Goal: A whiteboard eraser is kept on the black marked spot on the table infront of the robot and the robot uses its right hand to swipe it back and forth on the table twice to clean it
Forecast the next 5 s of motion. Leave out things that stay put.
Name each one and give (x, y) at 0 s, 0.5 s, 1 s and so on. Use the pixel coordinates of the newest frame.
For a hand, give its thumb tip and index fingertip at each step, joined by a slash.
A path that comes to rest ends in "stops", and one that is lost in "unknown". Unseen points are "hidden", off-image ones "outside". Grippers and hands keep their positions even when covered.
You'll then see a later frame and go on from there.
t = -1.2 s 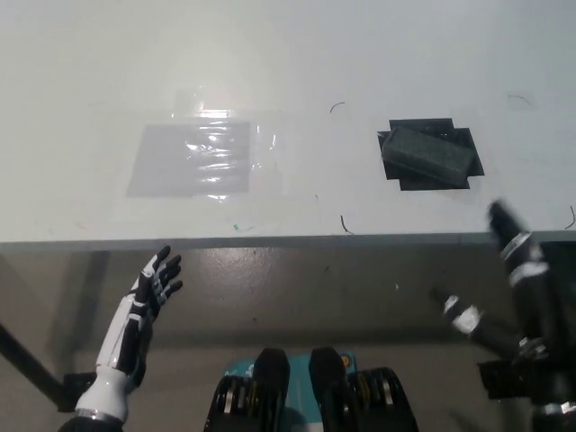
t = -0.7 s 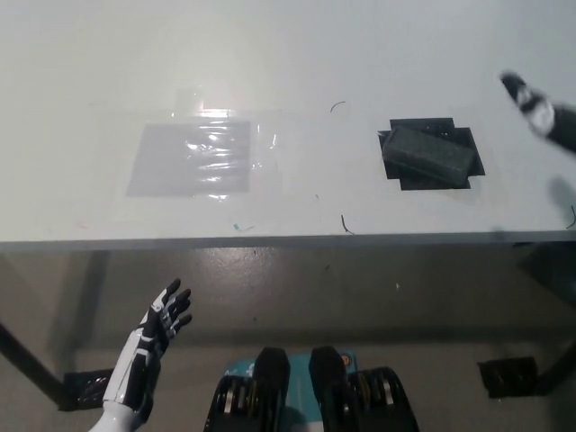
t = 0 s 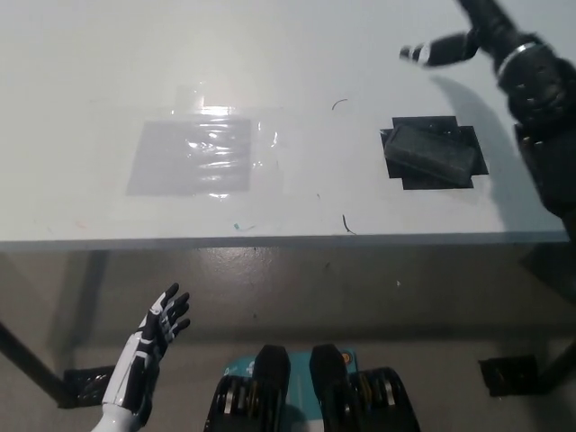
black whiteboard eraser: (428, 156) (428, 156) (428, 156) (428, 154) (427, 146) (427, 133) (411, 142) (391, 145) (326, 158) (259, 175) (318, 169)
left robot hand: (150, 312)/(176, 284) (148, 310)/(175, 282) (148, 318)/(177, 289) (149, 318)/(178, 290) (153, 317)/(181, 289) (157, 314)/(185, 287) (157, 310)/(185, 283) (156, 309)/(185, 282) (155, 307)/(184, 280) (154, 302)/(183, 275) (154, 297)/(183, 270)
right robot hand: (401, 53)/(430, 0) (407, 141)/(409, 73) (419, 169)/(419, 105) (423, 179)/(425, 118) (424, 164)/(434, 113) (419, 149)/(436, 113) (404, 159)/(422, 120) (383, 166)/(401, 122) (315, 178)/(335, 137) (248, 197)/(265, 157) (310, 190)/(326, 152)

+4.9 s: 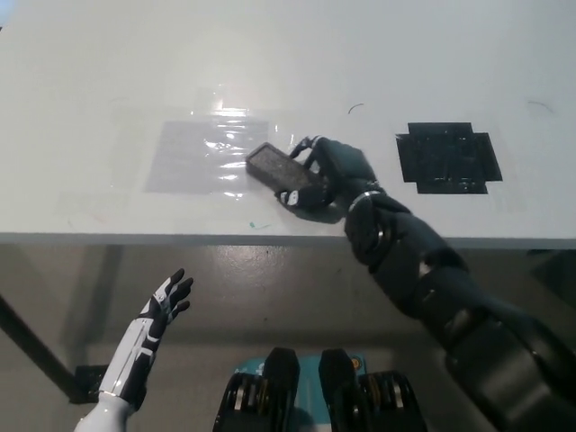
black whiteboard eraser: (284, 174) (455, 152) (556, 163) (564, 156) (441, 151) (383, 154) (396, 157) (424, 157) stops
right robot hand: (277, 195)/(292, 157) (442, 171)/(466, 135) outside (551, 172)/(574, 137) (432, 169)/(459, 133) (376, 173)/(406, 130) (388, 176)/(416, 131) (414, 178)/(446, 124) (398, 179)/(441, 99) (372, 212)/(421, 106) (322, 289)/(381, 170)

